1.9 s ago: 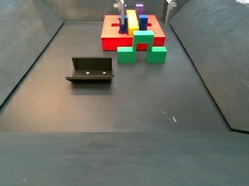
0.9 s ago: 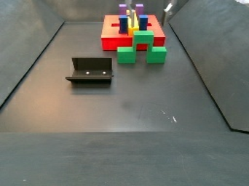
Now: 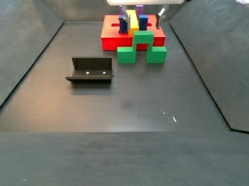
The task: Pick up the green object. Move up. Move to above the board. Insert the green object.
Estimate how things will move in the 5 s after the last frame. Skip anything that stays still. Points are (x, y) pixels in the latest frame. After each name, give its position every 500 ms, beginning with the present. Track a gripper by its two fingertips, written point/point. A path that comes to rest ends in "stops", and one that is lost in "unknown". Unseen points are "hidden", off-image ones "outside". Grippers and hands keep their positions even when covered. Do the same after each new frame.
green arch-shaped block: (142, 48) (142, 48) (142, 48) (144, 47) (144, 47) (144, 46) (143, 45) (143, 35) hidden hidden hidden
gripper: (129, 29)/(156, 28) (130, 34)/(156, 33) (131, 42)/(156, 41) (132, 44)/(157, 42) (138, 42)/(149, 41) (137, 42)/(148, 41) (137, 41)/(148, 41) (137, 28)/(149, 28) outside outside outside

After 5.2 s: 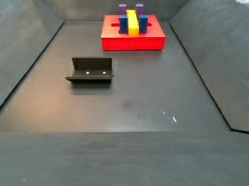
green arch-shaped block: hidden hidden (131, 0) (132, 4) (132, 6) (131, 8) (131, 9) (132, 11) (132, 11) (131, 13) (131, 15)
gripper: outside outside outside outside outside (125, 1)/(135, 1) (126, 3)/(135, 3) (126, 5)/(136, 4) (126, 5)/(136, 5) (125, 7)/(135, 6) (125, 9)/(134, 8)

